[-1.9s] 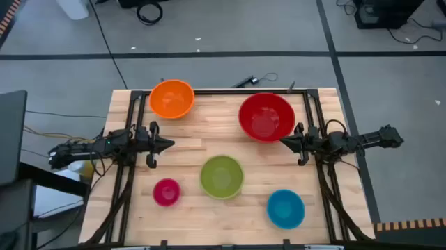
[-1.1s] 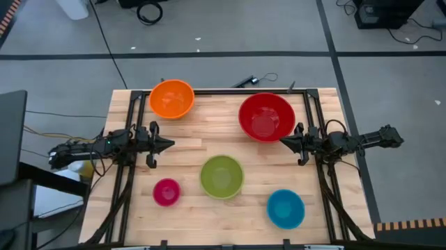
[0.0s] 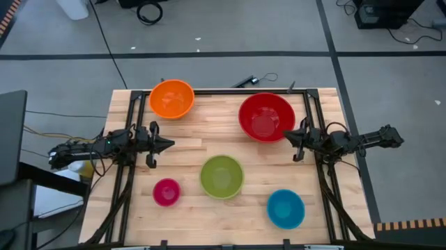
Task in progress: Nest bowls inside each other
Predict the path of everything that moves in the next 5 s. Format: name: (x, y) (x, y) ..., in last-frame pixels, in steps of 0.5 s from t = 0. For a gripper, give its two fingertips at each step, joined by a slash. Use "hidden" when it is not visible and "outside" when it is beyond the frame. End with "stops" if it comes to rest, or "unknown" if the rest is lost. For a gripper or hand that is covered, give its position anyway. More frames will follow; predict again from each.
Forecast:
red bowl: (267, 117) (267, 117) (267, 117) (267, 117) (258, 124) (246, 132) (234, 140) (238, 136) (261, 114) stops
green bowl: (222, 177) (222, 177) (222, 177) (222, 177) (219, 181) (217, 185) (214, 189) stops
robot's left gripper: (174, 143)/(174, 144) (172, 139)/(172, 140) (178, 132)/(178, 134) (184, 124)/(186, 129) (183, 120)/(186, 125) (183, 119)/(186, 125) (183, 119)/(186, 125) (183, 120)/(185, 125) (183, 120)/(185, 125) (170, 108)/(175, 113) (166, 113)/(170, 117)
robot's right gripper: (282, 131)/(282, 130) (289, 116)/(290, 115) (293, 97)/(294, 97) (284, 96)/(288, 93) (277, 107)/(283, 102) (250, 124)/(254, 121) (247, 119)/(251, 114) (255, 120)/(258, 116) (285, 100)/(288, 98) (234, 94)/(237, 92) (196, 100)/(199, 98)

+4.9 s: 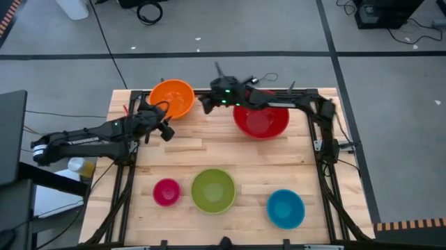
orange bowl: (171, 99) (171, 99) (170, 99) (169, 99) (173, 97) (172, 99) (167, 96) (179, 102) (192, 111) (196, 116) (197, 116)
robot's left gripper: (168, 113)/(171, 117) (166, 113)/(170, 117) (168, 114)/(172, 118) (168, 114)/(172, 118) (175, 118)/(177, 123) (179, 117)/(180, 122) (175, 114)/(175, 114) (184, 123)/(184, 123) (194, 133)/(193, 133) stops
robot's right gripper: (198, 99)/(201, 97) (194, 91)/(197, 90) (190, 101)/(193, 100) (190, 100)/(193, 99) (193, 106)/(196, 105) (193, 107)/(196, 106) (192, 107)/(195, 106) (220, 97)/(223, 93) (210, 98)/(212, 93) (225, 95)/(227, 90) (206, 108)/(207, 100)

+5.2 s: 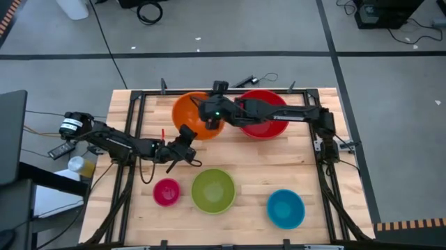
red bowl: (261, 114) (262, 114) (275, 112) (276, 114) (266, 116) stops
orange bowl: (198, 116) (199, 116) (247, 96) (269, 101) (269, 118) stops
green bowl: (213, 190) (213, 190) (213, 190) (213, 190) (213, 190) (213, 190) (213, 190) (210, 187) (209, 181) (222, 153) (221, 150)
robot's left gripper: (197, 134)/(197, 134) (199, 134)/(199, 135) (200, 131)/(201, 137) (197, 130)/(198, 137) (198, 131)/(199, 138) (201, 150)/(201, 158) (203, 164)/(204, 170) (204, 170)/(204, 175) (211, 156)/(211, 156) (217, 131)/(217, 131) (215, 129)/(215, 129)
robot's right gripper: (204, 102)/(206, 93) (208, 94)/(209, 93) (260, 78)/(260, 77) (285, 91)/(286, 91) (283, 105)/(285, 104) (272, 99)/(275, 96) (259, 109)/(262, 106) (252, 111)/(255, 108) (244, 128)/(246, 124) (232, 137)/(234, 132) (226, 133)/(227, 127)

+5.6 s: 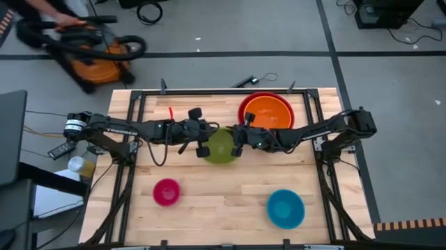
green bowl: (220, 146) (244, 109) (265, 110) (266, 115) stops
blue bowl: (286, 209) (286, 209) (286, 209) (286, 209) (286, 209) (286, 209) (286, 209) (286, 208) (285, 208) (284, 213) (271, 185)
robot's left gripper: (215, 129)/(215, 131) (211, 126)/(213, 134) (205, 135)/(207, 143) (201, 140)/(202, 148) (176, 149)/(178, 156) (198, 166)/(198, 175) (207, 173)/(208, 182) (211, 177)/(213, 186) (212, 176)/(213, 184) stops
robot's right gripper: (226, 129)/(226, 128) (257, 94)/(257, 94) (275, 98)/(276, 97) (278, 108)/(281, 106) (261, 110)/(265, 107) (253, 156)/(254, 151) (284, 187)/(285, 182) (290, 197)/(290, 192) (288, 198)/(289, 192) (284, 197)/(285, 192) (270, 186)/(270, 185)

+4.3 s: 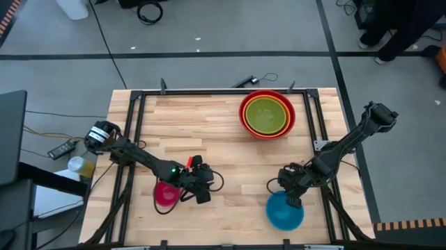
blue bowl: (285, 210) (283, 216) (252, 138) (262, 112) (263, 115) stops
small pink bowl: (167, 192) (167, 192) (167, 192) (167, 192) (167, 192) (167, 192) (167, 192) (167, 192) (167, 192) (168, 192) (176, 190)
robot's left gripper: (212, 174)/(214, 182) (212, 174)/(214, 182) (212, 173)/(214, 181) (208, 169)/(209, 177) (207, 169)/(209, 177) (206, 166)/(209, 174) (181, 172)/(184, 180) (156, 180)/(160, 187) (157, 176)/(160, 183) (156, 178)/(160, 186) (173, 176)/(173, 177)
robot's right gripper: (284, 195)/(285, 190) (282, 200)/(282, 199) (261, 126)/(262, 125) (272, 104)/(273, 104) (272, 108)/(275, 107) (265, 115)/(267, 113) (249, 147)/(249, 144) (242, 177)/(242, 173) (240, 178)/(239, 174) (240, 178)/(239, 174) (236, 172)/(236, 168)

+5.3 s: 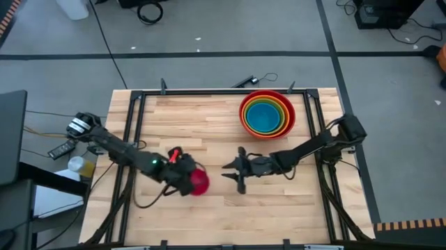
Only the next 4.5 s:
small pink bowl: (196, 182) (206, 173) (210, 169) (225, 143) (251, 117) (263, 113) (263, 117) stops
robot's left gripper: (194, 169)/(194, 170) (204, 159)/(205, 160) (207, 158)/(208, 159) (203, 153)/(206, 161) (187, 155)/(191, 162) (183, 151)/(187, 157) (185, 146)/(189, 152) (186, 141)/(190, 148) (184, 154)/(186, 160) (194, 144)/(194, 147)
robot's right gripper: (222, 175)/(222, 168) (210, 165)/(213, 154) (214, 160)/(215, 157) (228, 137)/(228, 136) (266, 102)/(266, 101) (271, 111)/(272, 110) (269, 108)/(274, 104) (270, 117)/(272, 111) (270, 157)/(270, 154) (278, 145)/(278, 145)

